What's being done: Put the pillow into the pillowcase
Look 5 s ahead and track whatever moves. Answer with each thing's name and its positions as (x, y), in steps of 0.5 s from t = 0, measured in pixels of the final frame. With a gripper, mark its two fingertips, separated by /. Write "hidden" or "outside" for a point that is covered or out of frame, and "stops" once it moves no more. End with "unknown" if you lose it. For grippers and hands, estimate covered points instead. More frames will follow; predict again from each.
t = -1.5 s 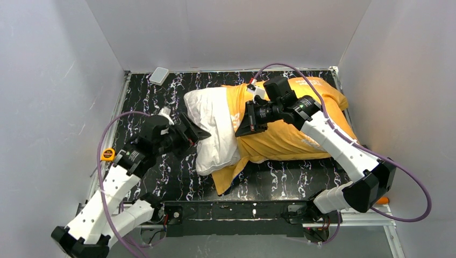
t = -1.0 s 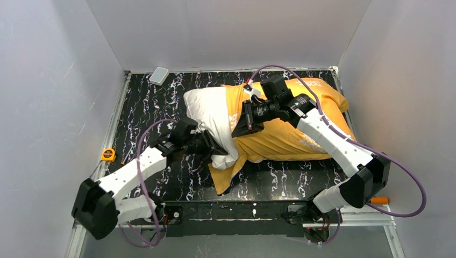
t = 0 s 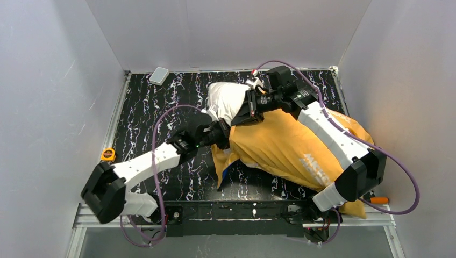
white pillow: (279, 141) (275, 143) (272, 146) (271, 146) (271, 146) (281, 115) (287, 110) (289, 109) (287, 108) (281, 103) (279, 100)
orange and blue pillowcase: (291, 148) (292, 149) (293, 150) (294, 150) (296, 149) (286, 115) (294, 109) (299, 108) (298, 106) stops
left gripper: (232, 133)/(229, 146) (219, 125)/(221, 141) (206, 116)/(213, 136) (215, 125)/(218, 133) (216, 130)/(219, 135) (241, 113)/(238, 117) (240, 119)/(229, 128) (233, 130)/(219, 144) (225, 145)/(211, 161) (234, 152)/(223, 169) (239, 144)/(233, 159)
right gripper: (231, 122)/(234, 125) (232, 113)/(241, 114) (233, 104)/(248, 102) (238, 107)/(244, 106) (238, 93)/(242, 94) (206, 70)/(211, 74) (214, 86)/(228, 87) (228, 106)/(243, 106) (243, 126)/(252, 128) (243, 120)/(248, 121) (241, 112)/(246, 113)

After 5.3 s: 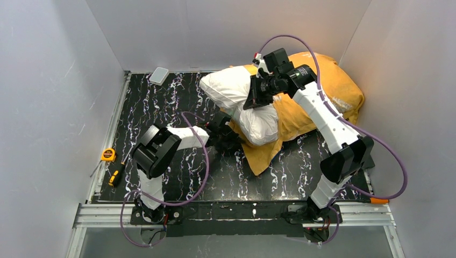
white pillow: (279, 98) (279, 98) (278, 98) (278, 97) (271, 91) (249, 81) (215, 92) (207, 125) (212, 134) (209, 130) (205, 128)
orange and blue pillowcase: (295, 104) (295, 104) (294, 104) (296, 102) (289, 101) (260, 102) (202, 107) (195, 122) (194, 129) (199, 127) (204, 128)
left gripper: (244, 140)/(240, 150) (235, 137)/(232, 141) (240, 139)/(233, 151) (243, 135)/(237, 148) (233, 111)/(230, 119) (210, 60)/(207, 66) (232, 25)/(228, 31) (279, 90)/(275, 94) (262, 106)/(258, 110) (290, 98)/(287, 102) (323, 96)/(319, 100)
right gripper: (243, 108)/(247, 109) (244, 106)/(249, 108) (243, 105)/(248, 106) (243, 103)/(247, 105) (241, 89)/(245, 92) (239, 60)/(244, 65) (258, 67)/(261, 74) (276, 112)/(276, 132) (276, 120)/(287, 135) (279, 122)/(286, 130) (277, 128)/(280, 134)

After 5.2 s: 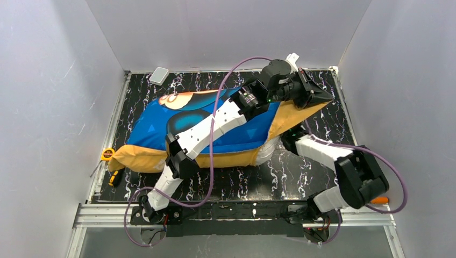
white pillow: (203, 130) (162, 148) (175, 149) (199, 145) (199, 145) (200, 145) (202, 144) (214, 128) (204, 123) stops
orange and blue pillowcase: (207, 130) (157, 146) (169, 148) (197, 143) (197, 143) (197, 143) (199, 143) (210, 124) (199, 119) stops
left gripper: (333, 97)/(330, 100) (353, 108)/(353, 120) (300, 88)/(309, 116) (235, 90)/(243, 117) (230, 98)/(232, 127) (212, 110)/(216, 134) (206, 126)/(202, 142) (240, 102)/(238, 117) (261, 84)/(267, 113) (275, 101)/(269, 129) (274, 118)/(270, 126)
right gripper: (274, 133)/(276, 140) (246, 136)/(249, 143) (262, 124)/(265, 131) (285, 123)/(288, 130) (285, 123)/(288, 130) (285, 123)/(288, 130) (287, 123)/(290, 130) (293, 124)/(295, 130) (280, 119)/(283, 125) (280, 118)/(283, 125) (275, 124)/(279, 129)

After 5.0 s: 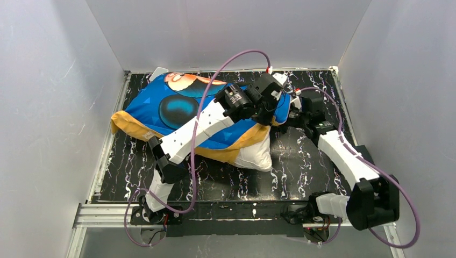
white pillow: (204, 122) (220, 125) (219, 124) (217, 122) (216, 124) (216, 125) (216, 120) (219, 91) (269, 68) (262, 69) (231, 101)
orange and blue pillowcase: (199, 117) (216, 122) (217, 121) (217, 121) (218, 122) (216, 123) (215, 119) (217, 91) (265, 74) (259, 75) (235, 101)
left gripper: (274, 120)/(270, 126) (304, 103)/(301, 108) (281, 96)/(286, 114) (250, 92)/(261, 121) (211, 98)/(213, 129) (192, 104)/(194, 131) (190, 105)/(193, 132) (197, 112)/(200, 132) (255, 103)/(257, 117) (216, 96)/(228, 114) (175, 106)/(194, 126)
right gripper: (275, 125)/(279, 130) (291, 126)/(294, 132) (297, 120)/(301, 128) (303, 119)/(306, 129) (310, 130)/(315, 147) (310, 107)/(327, 120) (260, 113)/(283, 129) (253, 63)/(259, 66) (259, 25)/(264, 29) (229, 44)/(233, 48) (198, 106)/(202, 124)

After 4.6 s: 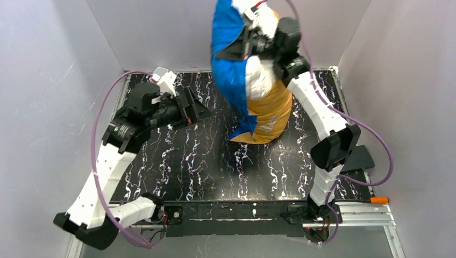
white pillow: (254, 71) (223, 112) (242, 121) (250, 115) (252, 110) (251, 109) (250, 108) (243, 103) (236, 98) (233, 95) (230, 95)
orange and blue pillowcase: (252, 77) (228, 110) (244, 122) (250, 117) (253, 114) (253, 113) (253, 112) (250, 109) (247, 105) stops
left gripper: (196, 95)/(212, 115) (168, 110)/(187, 130) (179, 129)/(194, 147) (222, 125)/(214, 144) (216, 125)/(217, 143) (201, 136)/(209, 150) (190, 144)/(202, 156) (199, 139)/(206, 152) (207, 133)/(211, 148) (211, 133)/(209, 145) (208, 136)/(204, 144)
right gripper: (217, 54)/(222, 58) (191, 126)/(195, 149) (211, 137)/(229, 131) (228, 142)/(246, 135) (231, 143)/(246, 139) (229, 142)/(239, 141) (226, 138)/(232, 141) (218, 123)/(224, 126) (210, 108)/(215, 110) (210, 100)/(214, 102) (211, 97)/(216, 99)

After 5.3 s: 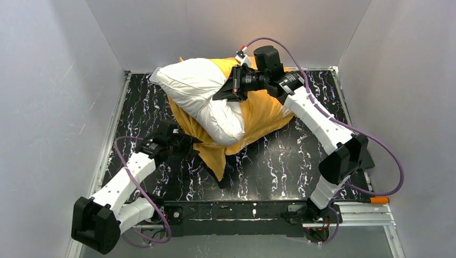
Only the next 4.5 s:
orange and blue pillowcase: (239, 108) (241, 108) (243, 107) (243, 106) (245, 105) (245, 105) stops
left gripper: (200, 140)/(197, 148) (202, 132)/(199, 142) (204, 127)/(202, 138) (206, 128)/(206, 141) (209, 127)/(208, 137) (207, 127)/(204, 133) (202, 129)/(196, 139) (202, 128)/(193, 145) (209, 125)/(201, 139) (213, 125)/(207, 137)

